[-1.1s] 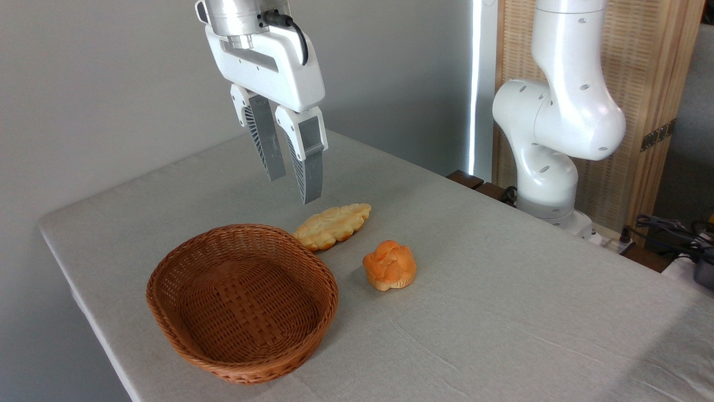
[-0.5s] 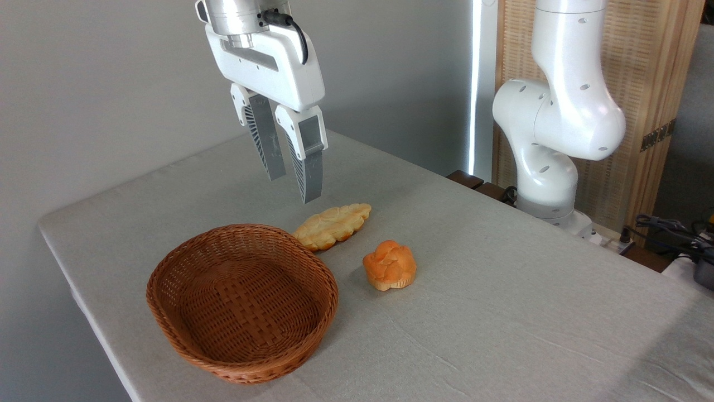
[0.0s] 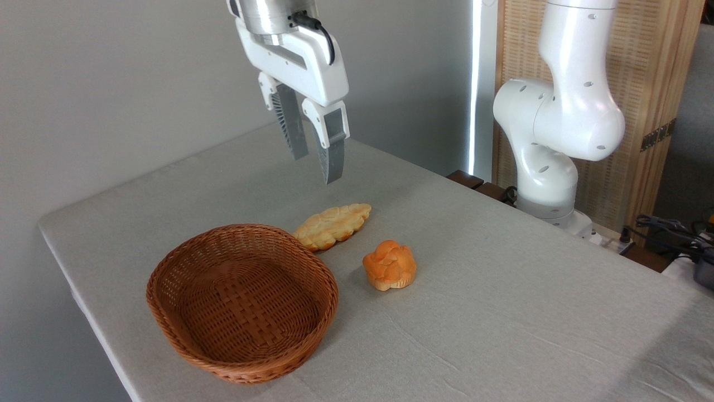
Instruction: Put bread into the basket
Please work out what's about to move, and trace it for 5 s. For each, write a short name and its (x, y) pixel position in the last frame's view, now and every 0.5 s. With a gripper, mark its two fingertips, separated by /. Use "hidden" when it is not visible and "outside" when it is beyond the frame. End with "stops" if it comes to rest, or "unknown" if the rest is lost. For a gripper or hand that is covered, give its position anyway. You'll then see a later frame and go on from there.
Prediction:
long pale bread: (329, 228) (329, 228) (329, 228) (329, 228) (329, 226) (325, 210) (282, 195) (225, 209) (222, 233) (218, 257) (216, 271)
robot gripper: (301, 157)/(334, 181) (313, 188)/(340, 213) (317, 210)/(340, 233) (317, 220)/(338, 242) (321, 221)/(337, 237) (321, 205)/(333, 216) (280, 188)/(293, 199) (229, 190)/(246, 204) (239, 182)/(262, 202) (249, 174)/(277, 199) (257, 172)/(290, 199)

